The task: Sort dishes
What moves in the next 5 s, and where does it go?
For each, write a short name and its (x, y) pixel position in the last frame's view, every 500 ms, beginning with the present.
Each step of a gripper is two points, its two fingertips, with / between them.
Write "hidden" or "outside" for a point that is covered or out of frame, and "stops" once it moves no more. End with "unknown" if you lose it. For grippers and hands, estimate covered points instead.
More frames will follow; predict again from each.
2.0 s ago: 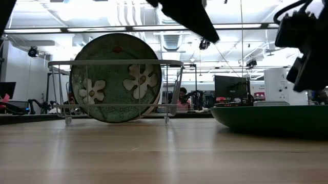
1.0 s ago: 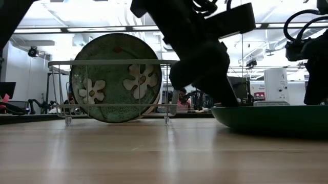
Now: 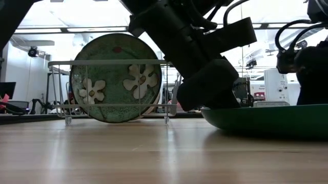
blue patterned plate: hidden hidden (282, 111) (276, 103) (269, 93) (259, 76) (249, 53) (215, 1) (180, 13) (161, 22) (149, 37)
large plain green plate: (291, 122) (285, 122) (280, 122) (273, 119) (266, 118) (259, 118) (254, 120) stops
robot's left gripper: (242, 134)/(242, 134) (243, 138)/(243, 138) (242, 126)/(242, 126) (238, 109)/(238, 109) (240, 77)/(240, 77) (244, 14)/(244, 14) outside outside outside outside outside
robot's right gripper: (299, 122)/(302, 125) (288, 122)/(292, 129) (280, 114)/(280, 116) (272, 93)/(272, 93) (259, 71)/(259, 71) (257, 51)/(257, 51) (248, 26)/(248, 26) outside outside (177, 10)/(177, 10) (167, 16)/(167, 16)

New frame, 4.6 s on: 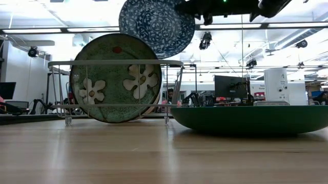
blue patterned plate: (157, 24) (147, 40) (137, 57) (133, 62) (130, 64) (127, 66) (125, 67) (122, 68) (125, 67) (130, 69) (128, 70)
robot's left gripper: outside outside outside outside outside outside outside (121, 0)/(121, 0) (119, 7)/(119, 7) (113, 18)/(113, 18) (113, 20)/(113, 20)
robot's right gripper: (176, 9)/(176, 9) (165, 17)/(165, 17) (155, 38)/(155, 38) (152, 43)/(152, 43) (150, 46)/(150, 46) (146, 50)/(146, 50) (143, 56)/(143, 56) (144, 57)/(144, 57) (149, 50)/(149, 50) (150, 55)/(150, 55) (149, 56)/(149, 56)

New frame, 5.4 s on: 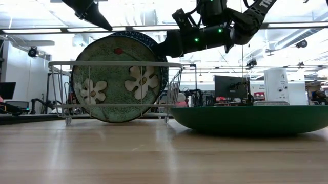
blue patterned plate: (128, 70) (127, 70) (127, 67) (129, 60) (129, 61) (126, 69) stops
robot's right gripper: (149, 57)/(149, 57) (150, 64)/(150, 64) (151, 61)/(151, 61) (153, 50)/(153, 50) (153, 51)/(153, 51) (151, 61)/(151, 61) (151, 63)/(151, 63) (151, 66)/(152, 66) (150, 66)/(152, 66) stops

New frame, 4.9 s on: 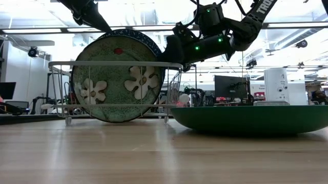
blue patterned plate: (124, 69) (124, 69) (124, 69) (125, 69) (125, 69) (128, 70) (132, 70) (136, 71) stops
robot's left gripper: (111, 33)/(111, 33) (111, 33)/(111, 33) (111, 33)/(111, 33) (110, 37)/(110, 37) (111, 37)/(111, 37) (111, 36)/(111, 36) (111, 36)/(111, 36) (113, 41)/(113, 41) (111, 39)/(111, 39) (112, 36)/(112, 36) (112, 36)/(112, 36)
robot's right gripper: (149, 65)/(154, 68) (149, 66)/(154, 69) (148, 66)/(154, 70) (146, 67)/(153, 71) (149, 71)/(154, 73) (154, 75)/(159, 76) (161, 70)/(165, 72) (156, 58)/(160, 62) (145, 45)/(150, 52) (138, 41)/(143, 48) (140, 33)/(145, 40)

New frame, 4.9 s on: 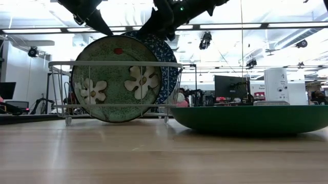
robot's left gripper: (112, 36)/(112, 36) (112, 36)/(112, 36) (112, 36)/(112, 36) (113, 38)/(113, 38) (114, 39)/(114, 39) (115, 34)/(115, 34) (115, 35)/(115, 35) (113, 40)/(113, 40) (113, 33)/(113, 33) (120, 31)/(120, 31) (120, 35)/(120, 35)
robot's right gripper: (139, 35)/(144, 41) (152, 37)/(155, 44) (174, 33)/(173, 41) (168, 46)/(168, 51) (161, 40)/(161, 41) (152, 35)/(152, 35) (167, 35)/(167, 35) (174, 47)/(174, 47) (183, 63)/(183, 63) (176, 54)/(176, 54) (159, 57)/(159, 57)

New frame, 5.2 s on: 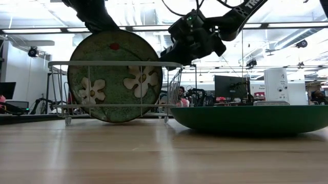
green plate with flowers: (115, 76) (115, 76) (115, 77) (116, 77) (116, 77) (115, 77) (113, 77) (111, 77) (106, 77) stops
white wire dish rack: (116, 93) (116, 93) (116, 93) (116, 93) (116, 93) (115, 93) (113, 93) (111, 93) (108, 93) stops
robot's left gripper: (120, 35)/(120, 35) (120, 34)/(120, 34) (117, 35)/(117, 35) (116, 31)/(116, 31) (96, 40)/(96, 40) (78, 42)/(78, 42) (65, 54)/(65, 54) (54, 63)/(54, 63) (52, 63)/(52, 63) (66, 35)/(66, 35) (78, 20)/(78, 20)
robot's right gripper: (155, 62)/(155, 62) (148, 62)/(148, 62) (149, 63)/(149, 63) (164, 67)/(164, 67) (163, 67)/(163, 67) (168, 57)/(168, 57) (187, 74)/(187, 74) (175, 75)/(175, 75) (173, 74)/(173, 74) (215, 88)/(215, 88) (227, 87)/(225, 88)

